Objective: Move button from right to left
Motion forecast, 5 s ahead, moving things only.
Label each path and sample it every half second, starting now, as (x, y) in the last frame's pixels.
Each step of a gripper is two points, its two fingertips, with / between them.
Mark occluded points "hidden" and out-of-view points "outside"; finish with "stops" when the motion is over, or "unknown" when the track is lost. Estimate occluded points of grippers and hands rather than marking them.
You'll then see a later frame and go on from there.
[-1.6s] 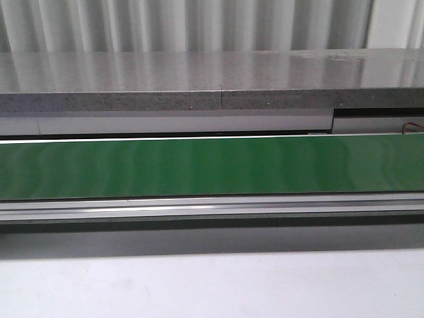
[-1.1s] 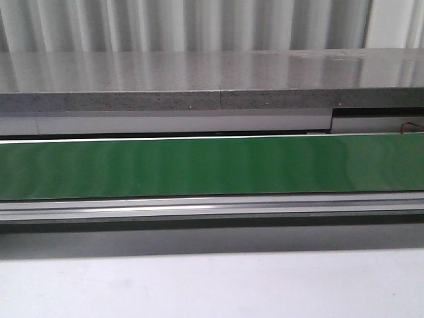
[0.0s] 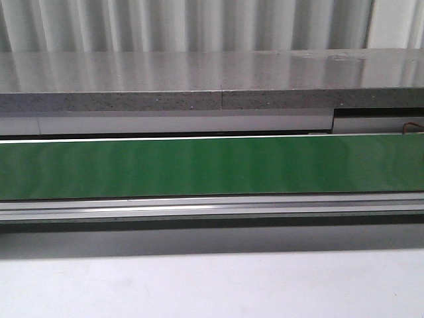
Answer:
push button with yellow cap and blue base: hidden hidden (404, 146) (387, 146) (365, 147) (342, 147) (319, 147) (295, 148) (273, 149) (251, 149) (228, 150)
robot's left gripper: outside outside outside outside outside outside outside outside outside outside outside/(21, 53)

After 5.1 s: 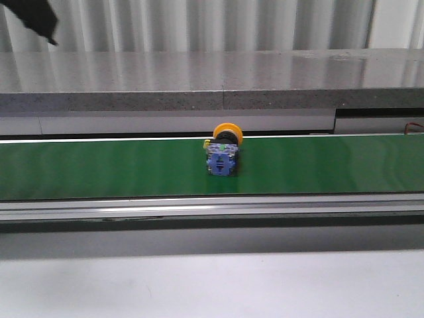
push button with yellow cap and blue base: (223, 150) (199, 150) (178, 151) (149, 129) (125, 96) hidden hidden hidden hidden hidden hidden
robot's left gripper: (2, 79)/(65, 69) (147, 112)/(202, 111) (155, 163)/(207, 170) (160, 177)/(183, 182) (20, 73)/(45, 77) outside outside outside outside outside outside

